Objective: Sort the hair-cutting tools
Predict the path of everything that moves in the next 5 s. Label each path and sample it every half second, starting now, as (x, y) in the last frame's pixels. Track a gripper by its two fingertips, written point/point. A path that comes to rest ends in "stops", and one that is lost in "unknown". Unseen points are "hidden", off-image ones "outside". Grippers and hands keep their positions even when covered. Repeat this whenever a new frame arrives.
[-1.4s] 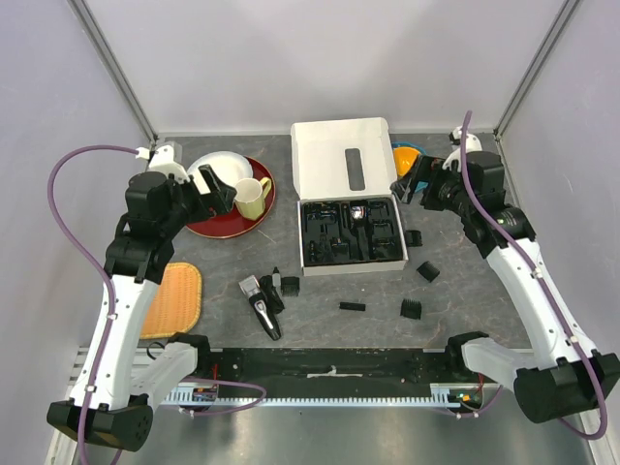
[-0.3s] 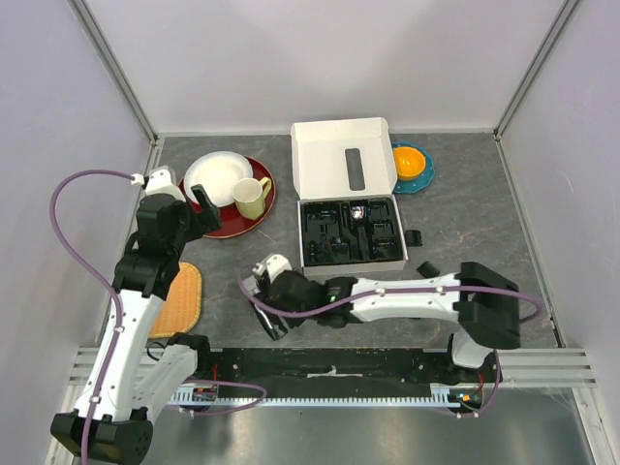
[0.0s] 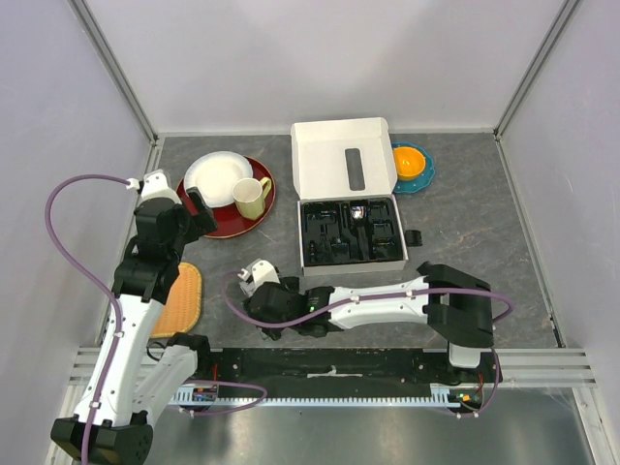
black and silver hair clipper: (261, 307) (261, 307) (261, 307) (261, 307) hidden hidden (360, 229) stops
robot's left gripper: (176, 221)/(208, 209) (172, 225)/(204, 212) (172, 226)/(204, 213) (172, 226)/(204, 213) (168, 229)/(200, 215) (206, 218)/(235, 212) (214, 218)/(243, 214) stops
robot's right gripper: (257, 322)/(275, 307) (253, 318)/(268, 306) (251, 314)/(261, 307) (256, 313)/(267, 305) (277, 271)/(290, 266) (341, 226)/(355, 225) (365, 218)/(378, 218) (359, 227)/(370, 226) (358, 229)/(370, 229) (360, 233)/(372, 232) (354, 228)/(373, 228)

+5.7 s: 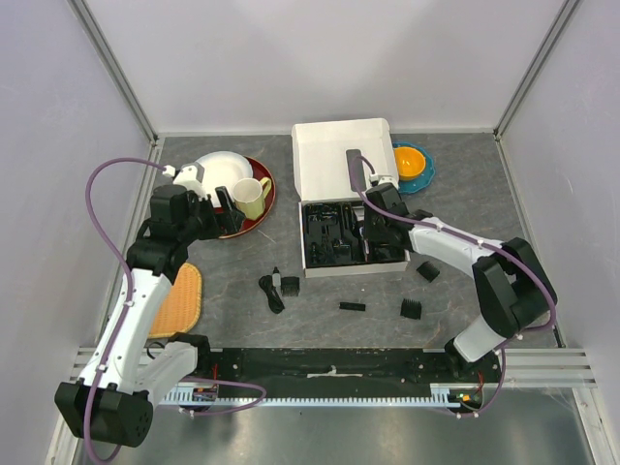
small black rectangular bar: (353, 306) (353, 306) (353, 306) (353, 306) (352, 306) (350, 307) (349, 308) (347, 308) (337, 244) (342, 224) (338, 228)
robot's left gripper: (214, 219)/(243, 214) (212, 220)/(242, 215) (209, 221)/(238, 214) (213, 221)/(242, 216) (216, 222)/(244, 217) (219, 223)/(246, 218) (221, 223)/(248, 219) (220, 223)/(248, 219) (222, 224)/(248, 219) (240, 222)/(263, 222) (247, 216)/(268, 218)
robot's right gripper: (364, 232)/(368, 232) (354, 221)/(370, 220) (316, 257)/(339, 249) (350, 290)/(378, 286) (350, 313)/(371, 297) (343, 320)/(357, 303) (337, 316)/(346, 304) (342, 306)/(345, 304) (335, 231)/(338, 229) (344, 201)/(347, 200) (343, 203)/(346, 202)

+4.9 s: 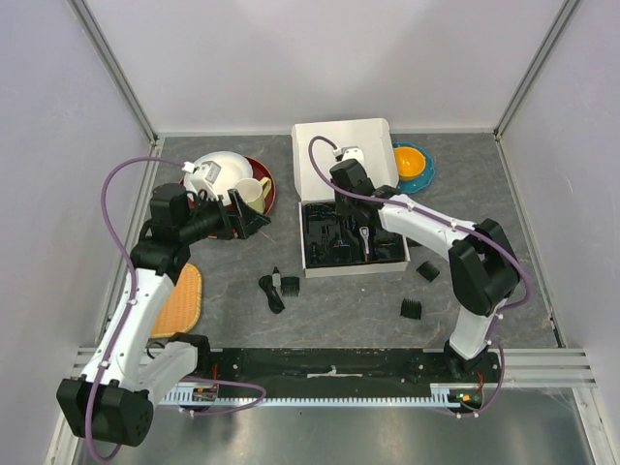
robot's right gripper: (342, 202)/(346, 202) (344, 203)/(347, 203) (346, 211)/(351, 211) (342, 214)/(353, 212) (348, 214)/(349, 214) (348, 216)/(348, 216) (343, 213)/(353, 211) (371, 221)/(395, 220) (401, 254)/(430, 262) (395, 285)/(428, 294) (393, 304)/(422, 314)

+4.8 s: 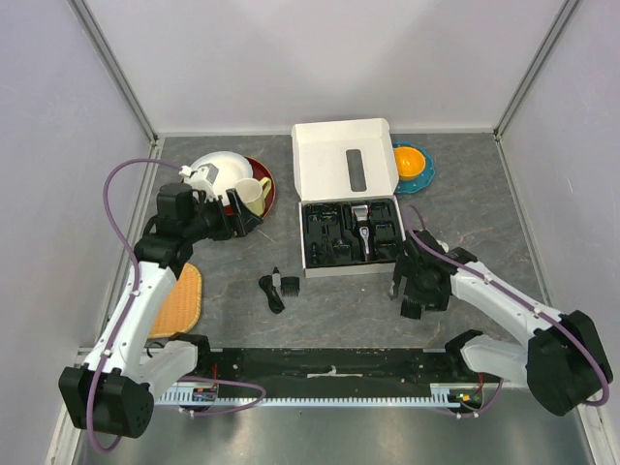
black long-toothed comb guard: (411, 309) (408, 307) (401, 294) (381, 240) (374, 223) (367, 205) (365, 213) (367, 231) (372, 243) (378, 244) (381, 244)
robot's left gripper: (238, 222)/(260, 219) (238, 222)/(261, 219) (255, 216)/(273, 219) (321, 225)/(335, 235) (357, 216)/(372, 227) (367, 206)/(367, 206) (370, 207)/(370, 207) (376, 227)/(376, 227) (377, 250)/(377, 250) (384, 240)/(384, 240) (385, 243)/(385, 243)
robot's right gripper: (392, 298)/(424, 307) (398, 305)/(419, 312) (394, 293)/(409, 300) (375, 232)/(385, 243) (370, 203)/(374, 217) (367, 198)/(370, 212) (370, 196)/(383, 219) (408, 201)/(433, 218) (410, 221)/(438, 236) (410, 224)/(438, 239) (410, 226)/(438, 242)

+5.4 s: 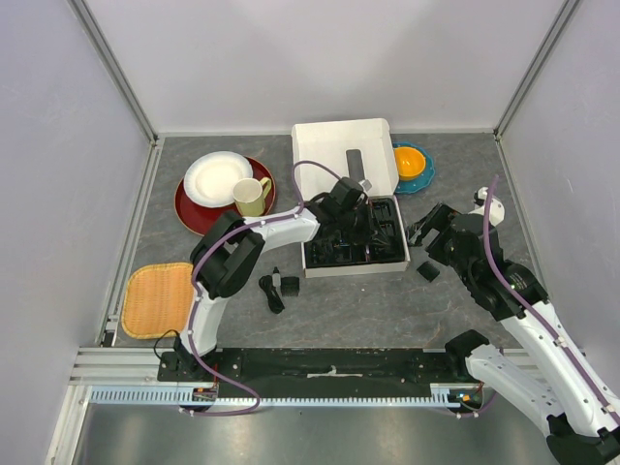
robot's left gripper: (388, 243)/(388, 243) (386, 244)/(386, 244) (387, 247)/(387, 247) (390, 248)/(392, 247) (380, 249)/(388, 246) (365, 231)/(370, 230) (342, 237)/(347, 236) (340, 239)/(346, 237) (338, 237)/(345, 236) stops
robot's right gripper: (410, 227)/(438, 242) (410, 229)/(438, 244) (410, 231)/(438, 246) (410, 233)/(438, 248) (409, 238)/(431, 249) (396, 249)/(396, 249) (389, 249)/(389, 249) (388, 235)/(397, 238) (419, 236)/(445, 252) (424, 253)/(447, 272) (418, 261)/(439, 279)

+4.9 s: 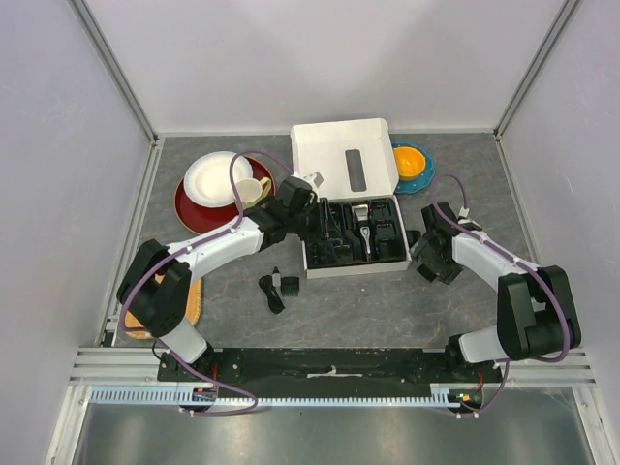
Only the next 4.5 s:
black short comb guard: (428, 271) (428, 271) (425, 262) (418, 241) (412, 226) (410, 225) (393, 219) (368, 215) (376, 222) (378, 226)
robot's left gripper: (334, 238)/(342, 236) (333, 238)/(341, 237) (338, 237)/(346, 236) (368, 231)/(376, 232) (399, 228)/(410, 230) (411, 228)/(414, 229) (406, 223)/(406, 223) (375, 223)/(375, 223) (382, 226)/(382, 226) (384, 230)/(384, 230)
robot's right gripper: (418, 260)/(440, 278) (423, 265)/(435, 276) (428, 255)/(439, 266) (420, 226)/(428, 240) (410, 218)/(416, 232) (408, 217)/(414, 231) (409, 208)/(422, 236) (417, 211)/(434, 235) (414, 219)/(432, 243) (412, 221)/(430, 244)

